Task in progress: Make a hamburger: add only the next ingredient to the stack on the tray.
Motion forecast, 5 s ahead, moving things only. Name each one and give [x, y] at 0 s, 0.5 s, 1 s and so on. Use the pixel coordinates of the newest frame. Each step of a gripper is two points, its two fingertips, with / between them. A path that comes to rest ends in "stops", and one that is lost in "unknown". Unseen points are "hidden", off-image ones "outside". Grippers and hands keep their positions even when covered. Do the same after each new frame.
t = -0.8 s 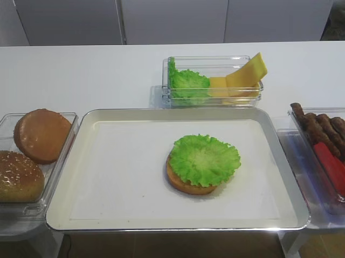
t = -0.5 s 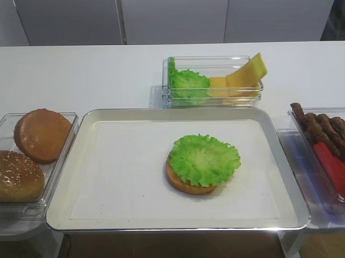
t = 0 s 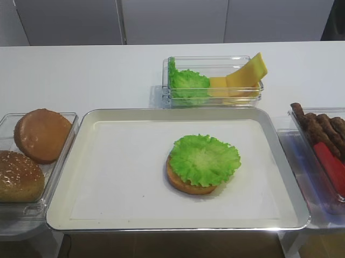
red tomato slice: [330, 162] [330, 162] [330, 162] [330, 162] [330, 162] [330, 162] [330, 162] [331, 161] [335, 136] [340, 102] [285, 105]
robot's right gripper: outside outside outside outside [304, 154]/[331, 151] [308, 155]/[325, 152] [312, 158]/[319, 157] [314, 157]/[320, 156] [329, 136]/[334, 136] outside [281, 90]/[287, 88]

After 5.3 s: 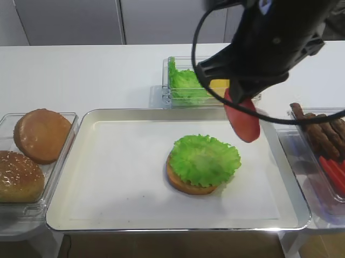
red tomato slice: [241, 115] [215, 134] [215, 136] [216, 138] [217, 140] [213, 147] [204, 157] [201, 159] stops
robot's right gripper: [231, 102]/[236, 100] [201, 125]/[205, 123] [199, 126]/[203, 124] [201, 129]/[206, 127] [200, 134]/[204, 132] [192, 142]/[203, 136] [177, 153]/[208, 137] [203, 123]/[233, 115] [307, 71]/[339, 74] outside outside

